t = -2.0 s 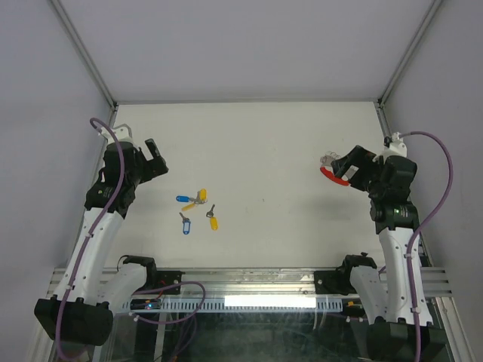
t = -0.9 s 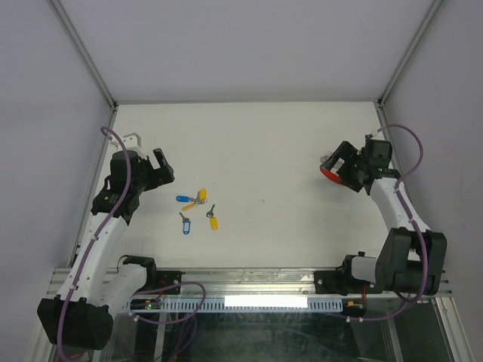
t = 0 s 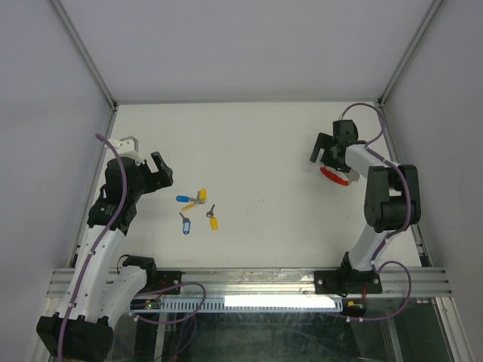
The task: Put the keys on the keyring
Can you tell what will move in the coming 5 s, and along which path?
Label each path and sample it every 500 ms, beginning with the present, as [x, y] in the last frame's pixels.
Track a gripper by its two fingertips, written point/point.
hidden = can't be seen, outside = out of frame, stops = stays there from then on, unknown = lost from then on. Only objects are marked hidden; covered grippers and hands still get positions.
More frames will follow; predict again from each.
metal keyring holder with red handle: [337, 169] [334, 171] [315, 177] [286, 191] [264, 213] [265, 227] stops
robot's left gripper: [144, 177]/[170, 170] [145, 178]/[171, 171] [146, 178]/[172, 171] [148, 178]/[174, 171] [148, 178]/[174, 172] [150, 179]/[176, 173] [151, 179]/[176, 173] [151, 179]/[177, 173] [154, 178]/[179, 172] stops
robot's right gripper: [314, 161]/[336, 168] [305, 166]/[327, 171] [284, 174]/[306, 174] [255, 199]/[275, 192] [231, 233]/[250, 219] [246, 238]/[267, 228] [262, 220]/[286, 217] [274, 203]/[293, 207] [287, 197]/[297, 202] [283, 204]/[289, 208] [283, 205]/[286, 207]

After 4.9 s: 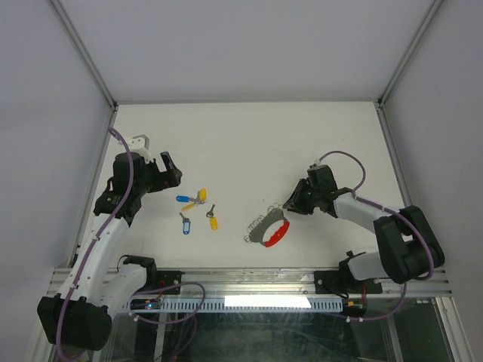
metal keyring holder with red handle: [269, 229] [268, 229] [269, 227] [269, 218] [261, 186] [259, 181] [260, 196] [252, 197] [243, 193] [243, 203] [243, 201]
robot's left gripper: [155, 178]/[181, 172] [156, 178]/[181, 173] [155, 177]/[180, 172] [160, 172]/[184, 168] [164, 159]/[188, 156] [183, 146]/[206, 153] [215, 146]/[228, 163] [214, 141]/[229, 164] [201, 144]/[213, 166] [214, 158]/[220, 174] [229, 172]/[231, 186]
robot's right gripper: [284, 206]/[287, 208] [281, 205]/[282, 206] [282, 206]/[282, 206] [279, 188]/[279, 188] [263, 177]/[263, 177] [261, 160]/[261, 160] [258, 170]/[258, 170] [254, 169]/[254, 169] [247, 174]/[247, 174] [245, 175]/[245, 175] [243, 176]/[243, 176]

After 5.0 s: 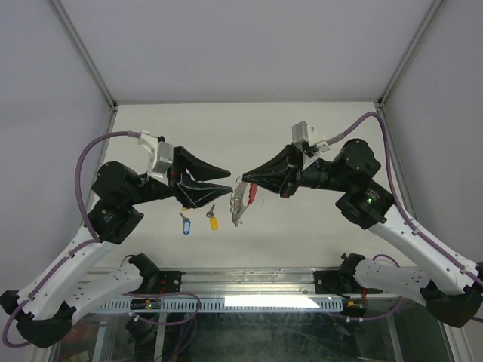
metal keyring holder with red handle: [243, 201] [243, 200] [242, 199] [246, 201] [244, 199] [240, 170] [239, 184] [239, 198] [238, 206] [238, 205] [240, 209]
robot's left gripper: [231, 173]/[233, 187] [241, 180]/[242, 186] [243, 182]/[243, 183] [243, 184]/[243, 185] [242, 186]/[242, 187] [234, 154]/[235, 155] [229, 159]/[230, 160] [231, 179]/[232, 180] [233, 188]/[233, 189] [230, 192]/[231, 193] [233, 193]/[233, 194]
robot's right gripper: [242, 176]/[242, 176] [241, 178]/[241, 178] [241, 178]/[241, 178] [261, 190]/[261, 180] [255, 190]/[256, 180] [262, 182]/[264, 175] [264, 182]/[265, 175] [255, 188]/[256, 181] [242, 200]/[242, 195] [240, 199]/[240, 193] [235, 199]/[235, 193]

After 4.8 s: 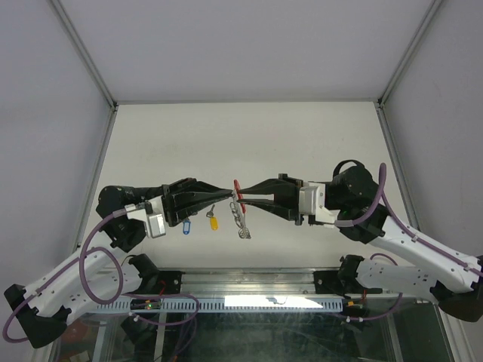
metal keyring holder with red handle: [240, 209] [241, 210] [241, 211] [241, 208] [239, 206] [240, 201] [246, 190] [248, 186] [245, 187] [238, 196] [232, 215]
robot's left gripper: [232, 193]/[233, 194] [234, 195]/[234, 196] [235, 195]/[235, 196] [233, 186]/[235, 197] [235, 185]/[236, 193] [233, 174]/[235, 183] [237, 164]/[240, 175] [241, 166]/[244, 175] [243, 169]/[243, 170] [236, 181]/[236, 182] [230, 201]/[230, 202]
robot's right gripper: [237, 199]/[237, 193] [235, 199]/[235, 194] [235, 196]/[235, 196] [239, 192]/[239, 192] [240, 188]/[240, 188] [242, 180]/[242, 180] [246, 171]/[246, 171] [245, 167]/[245, 167] [243, 167]/[243, 167] [251, 182]/[253, 173] [244, 206]/[244, 197]

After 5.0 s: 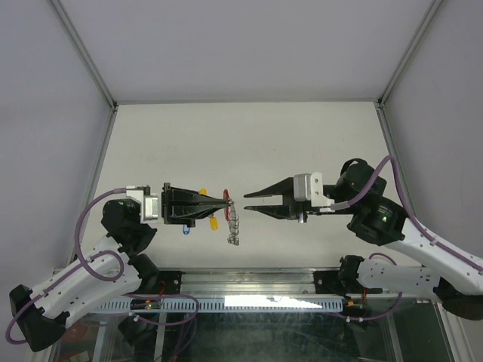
metal keyring holder with red handle: [231, 216] [235, 219] [236, 214] [236, 209] [242, 204] [247, 206] [248, 209] [245, 204] [241, 198] [238, 197] [242, 196]
robot's left gripper: [230, 201]/[230, 202] [230, 203]/[230, 205] [230, 205]/[230, 206] [234, 195]/[234, 208] [241, 183]/[242, 191] [243, 184]/[245, 191] [248, 191]/[248, 192] [244, 188]/[244, 189] [239, 183]/[240, 184] stops
robot's right gripper: [244, 206]/[244, 197] [235, 210]/[235, 202] [231, 208]/[231, 207] [233, 202]/[233, 202] [244, 188]/[244, 188] [249, 192]/[249, 192] [249, 192]/[249, 192] [248, 198]/[251, 180] [253, 173]/[266, 154] [265, 158]/[283, 153] [265, 173]/[273, 159]

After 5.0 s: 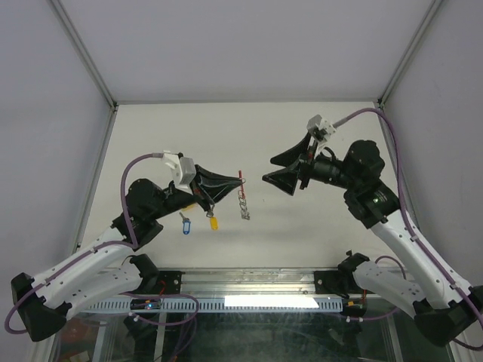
metal keyring holder with red handle: [243, 196] [239, 203] [239, 204] [238, 204] [237, 204] [238, 203] [239, 202] [247, 200] [250, 201] [247, 205] [245, 203]
robot's left gripper: [241, 180]/[242, 180] [239, 184]/[240, 185] [237, 188]/[237, 189] [237, 188]/[237, 189] [237, 188]/[237, 189] [237, 188]/[237, 189] [238, 184]/[239, 195] [243, 182]/[245, 192] [249, 187]/[249, 188] [246, 187]/[246, 188] [245, 187]/[245, 188]
robot's right gripper: [263, 176]/[270, 161] [255, 192]/[256, 177] [241, 197]/[241, 189] [238, 193]/[238, 187] [239, 192]/[239, 186] [238, 189]/[238, 189] [242, 183]/[242, 183] [250, 186]/[250, 186] [252, 190]/[252, 190] [251, 192]/[251, 189] [249, 191]/[250, 184]

